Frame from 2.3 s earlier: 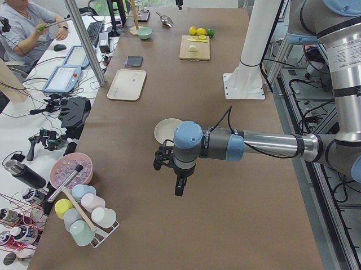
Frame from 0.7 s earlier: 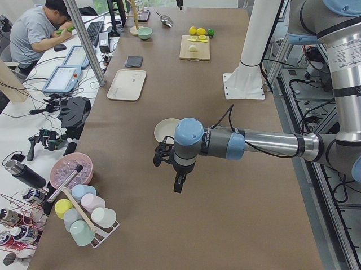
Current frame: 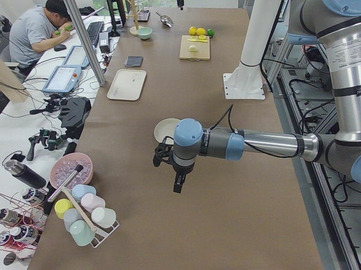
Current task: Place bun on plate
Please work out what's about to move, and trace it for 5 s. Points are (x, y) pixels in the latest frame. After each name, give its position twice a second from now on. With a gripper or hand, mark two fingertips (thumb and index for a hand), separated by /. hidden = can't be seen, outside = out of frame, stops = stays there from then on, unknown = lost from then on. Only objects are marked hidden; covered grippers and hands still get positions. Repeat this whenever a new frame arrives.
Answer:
round cream plate: (170, 132) (170, 132) (170, 132) (170, 132) (170, 132) (170, 132) (170, 132) (170, 132) (170, 131) (170, 116) (170, 102)
robot's left gripper: (178, 190)/(184, 171) (178, 190)/(184, 171) (179, 191)/(184, 172) (178, 188)/(183, 170) (176, 172)/(179, 156) (174, 159)/(177, 147) (173, 149)/(175, 139) (171, 152)/(173, 142) (172, 146)/(172, 144) (172, 141)/(172, 141) (171, 120)/(171, 120)
robot's right gripper: (182, 10)/(179, 6) (182, 10)/(179, 6) (182, 10)/(179, 6) (183, 10)/(180, 6) (183, 11)/(180, 7) (184, 11)/(180, 8) (184, 12)/(180, 8) (183, 11)/(180, 8) (182, 14)/(180, 10) (183, 18)/(181, 14) (185, 24)/(182, 21)

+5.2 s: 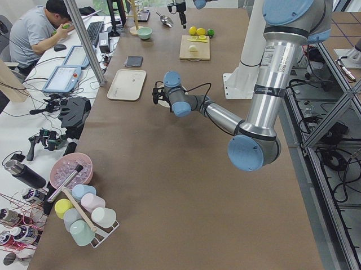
round cream plate: (170, 97) (174, 87) (178, 78) (180, 78) (180, 81) stops
small pale bun: (193, 48) (193, 48) (193, 48) (193, 48) (193, 48) (192, 48) (190, 50) (188, 61) (186, 73) (185, 80) (185, 81)
hand in image (person's left) on the right: (67, 26)/(70, 29) (63, 27)/(66, 30) (59, 28)/(62, 32) (59, 29)/(61, 34) (62, 32)/(64, 38) (65, 34)/(66, 40) (66, 33)/(68, 38) (67, 29)/(69, 33) (67, 25)/(70, 27) stops
robot's left gripper: (173, 110)/(172, 109) (176, 93)/(176, 93) (181, 88)/(181, 88) (183, 89)/(183, 88) (184, 90)/(184, 89) (185, 92)/(184, 85) (181, 93)/(181, 84) (179, 106)/(179, 95) (180, 121)/(181, 108) (182, 129)/(184, 115) (182, 129)/(183, 115)
robot's right gripper: (185, 28)/(183, 24) (189, 41)/(187, 36) (191, 48)/(189, 43) (193, 50)/(191, 45) (194, 50)/(193, 47) (194, 49)/(193, 49) (190, 54)/(190, 53) (182, 63)/(182, 63) (183, 79)/(183, 78) (186, 84)/(185, 81) (185, 84)/(185, 80)

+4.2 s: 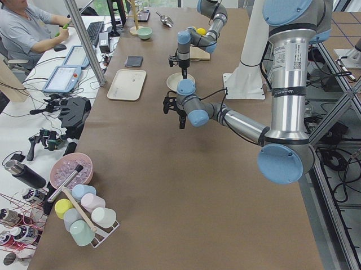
robot's left gripper: (182, 127)/(183, 114) (182, 129)/(184, 116) (182, 129)/(183, 115) (177, 139)/(179, 125) (173, 174)/(178, 158) (183, 190)/(187, 172) (183, 197)/(187, 178) (182, 197)/(186, 178) (182, 201)/(186, 182) stops
robot's right gripper: (185, 82)/(185, 81) (186, 85)/(186, 81) (183, 82)/(183, 76) (180, 63)/(179, 57) (176, 39)/(174, 33) (178, 19)/(175, 14) (181, 12)/(177, 8) stops

